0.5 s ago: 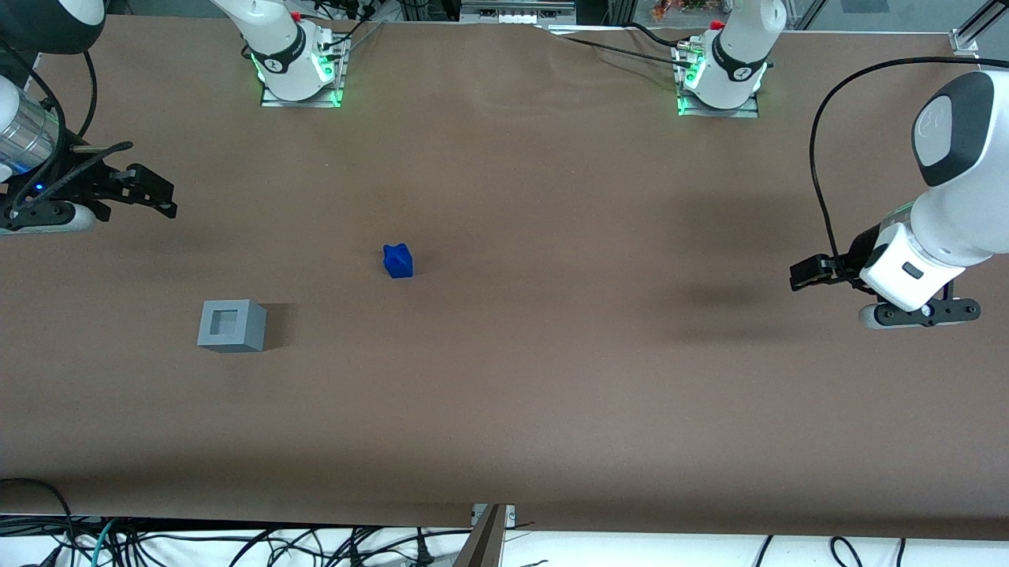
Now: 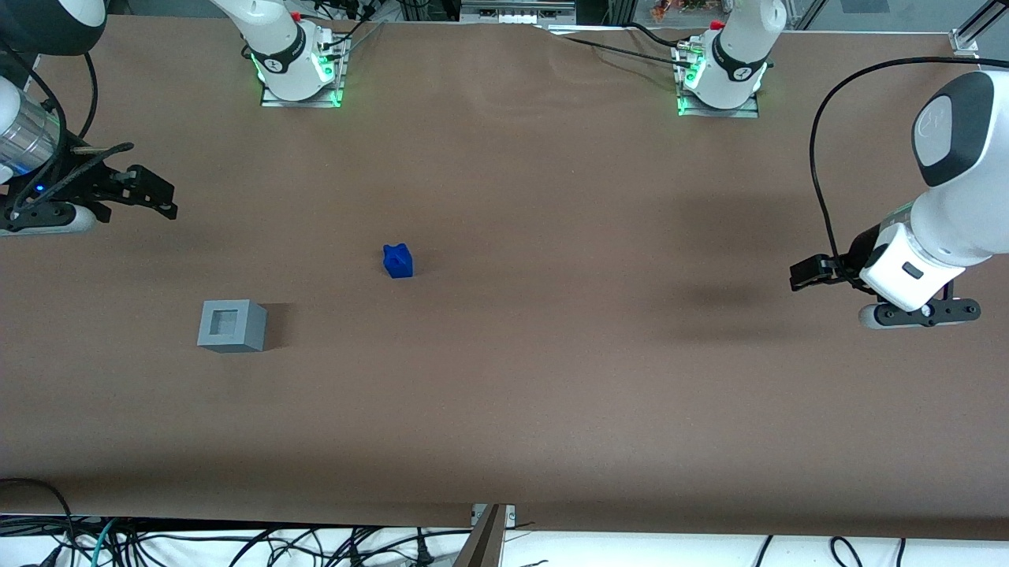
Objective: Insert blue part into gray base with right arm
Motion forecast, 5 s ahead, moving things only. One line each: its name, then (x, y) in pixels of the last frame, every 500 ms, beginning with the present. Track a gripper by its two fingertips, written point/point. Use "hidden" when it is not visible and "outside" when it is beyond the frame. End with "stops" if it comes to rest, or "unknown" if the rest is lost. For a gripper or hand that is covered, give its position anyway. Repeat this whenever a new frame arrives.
gripper: (111, 218)/(171, 215) (110, 219)/(171, 216) (111, 220)/(171, 216) (112, 220)/(172, 216) (156, 234)/(214, 226) (264, 233)/(318, 224) (327, 243)/(376, 235) (353, 258)/(396, 253) (369, 259)/(411, 254) (384, 260)/(410, 257) (375, 267)/(398, 265)

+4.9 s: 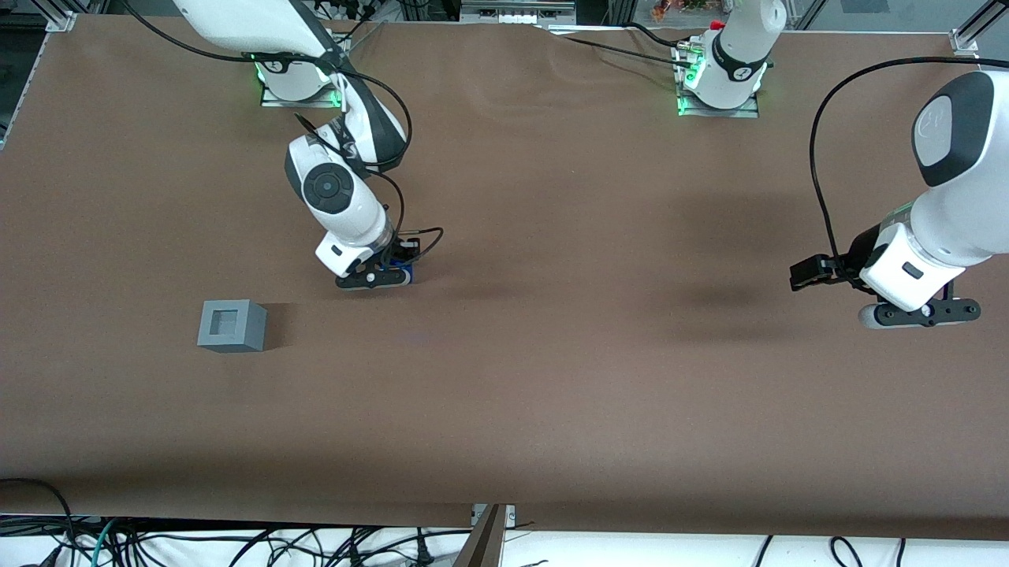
blue part: (397, 261) (328, 284) (259, 306) (207, 322) (214, 315) stops
gripper: (384, 265)/(406, 263) (297, 280)/(322, 281) (201, 305)/(228, 305) (193, 318)/(218, 316) (198, 311)/(223, 308) (197, 312)/(223, 309) (202, 314)/(227, 310) (193, 318)/(230, 313) (153, 303)/(205, 295) (88, 225)/(151, 216) (89, 206)/(151, 204)

